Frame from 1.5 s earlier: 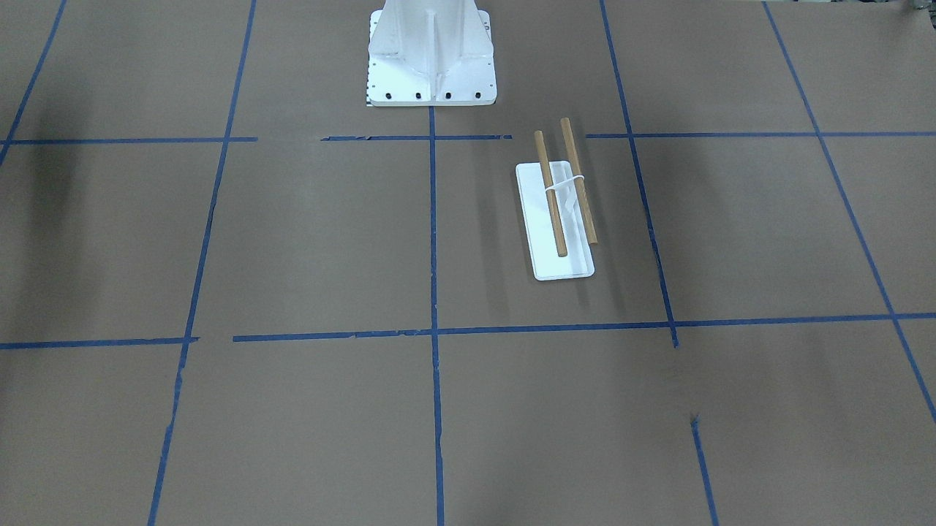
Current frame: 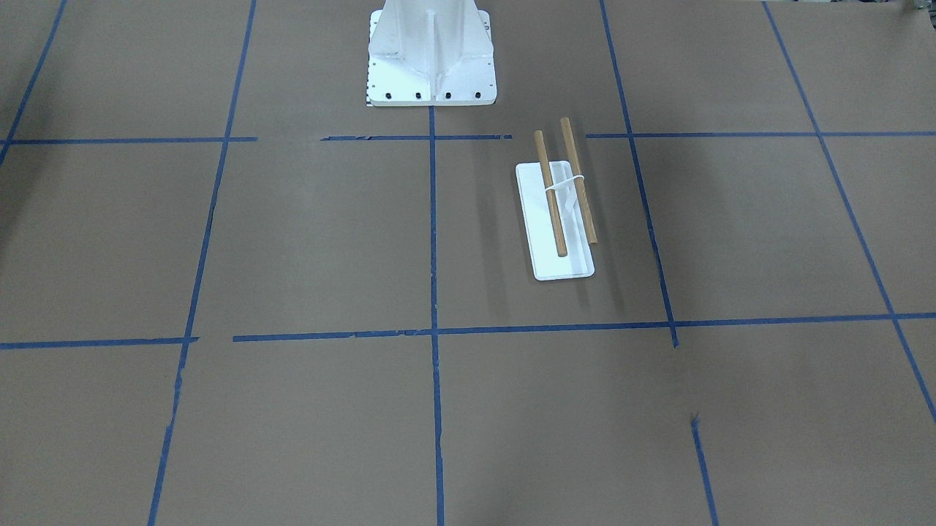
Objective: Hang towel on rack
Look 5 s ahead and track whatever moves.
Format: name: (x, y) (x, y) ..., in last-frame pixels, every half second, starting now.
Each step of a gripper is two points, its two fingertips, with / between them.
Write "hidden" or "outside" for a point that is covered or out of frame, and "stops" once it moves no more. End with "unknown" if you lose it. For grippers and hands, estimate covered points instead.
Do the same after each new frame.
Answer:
purple towel: hidden hidden hidden hidden hidden hidden hidden hidden hidden (6, 263) (75, 248)
robot's left gripper: outside outside outside outside outside outside outside outside outside outside/(918, 190) (797, 215)/(754, 197)
robot's right gripper: outside outside outside outside outside outside outside outside outside outside (8, 150)/(7, 151)

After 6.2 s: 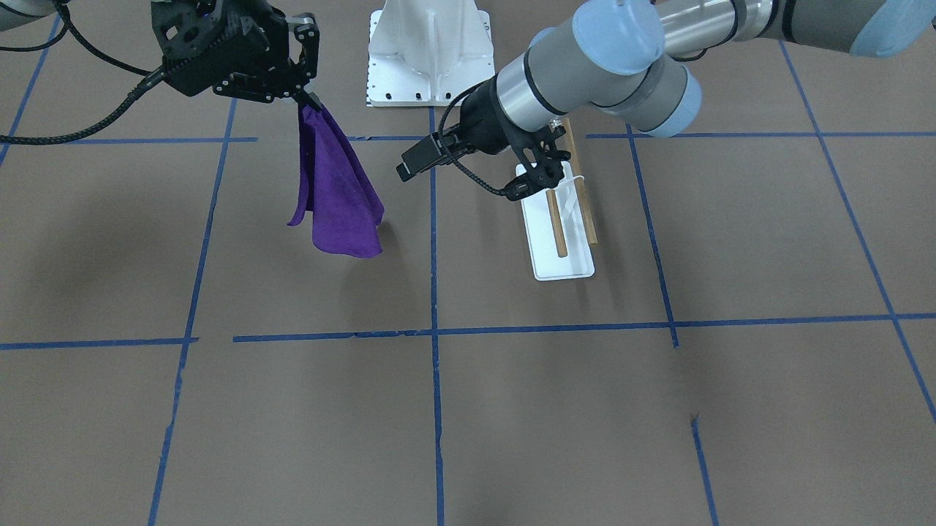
purple towel: (336, 190) (346, 186) (356, 182) (363, 180) (369, 178) (371, 177) (393, 171) (492, 182) (550, 199) (574, 207) (575, 210)
robot's left gripper: (442, 157)/(400, 172) (412, 159)/(371, 176) (389, 142)/(350, 159) (371, 134)/(339, 147) (350, 134)/(347, 135) (348, 130)/(347, 130) (391, 111)/(390, 111) (502, 117)/(501, 117) (604, 151)/(603, 151) (648, 163)/(647, 163) (658, 173)/(657, 172)
robot's right gripper: (317, 107)/(316, 108) (329, 103)/(328, 103) (336, 103)/(335, 103) (344, 104)/(343, 104) (346, 104)/(344, 105) (340, 107)/(330, 113) (269, 91)/(214, 118) (115, 131)/(45, 157) (74, 145)/(4, 171) (56, 147)/outside (47, 147)/outside

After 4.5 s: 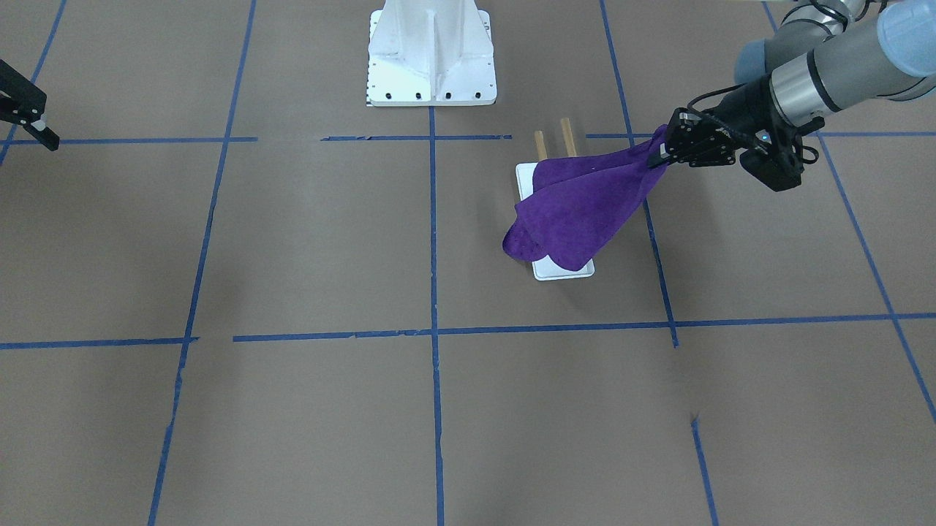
purple towel: (576, 207) (575, 210) (564, 215) stops
robot's left gripper: (649, 164)/(648, 163) (659, 175)/(657, 174) (716, 197)/(684, 183) (874, 228)/(825, 208) outside outside outside outside outside stops
robot's right gripper: (55, 147)/outside (47, 147)/outside (13, 159)/outside outside outside outside outside outside stops

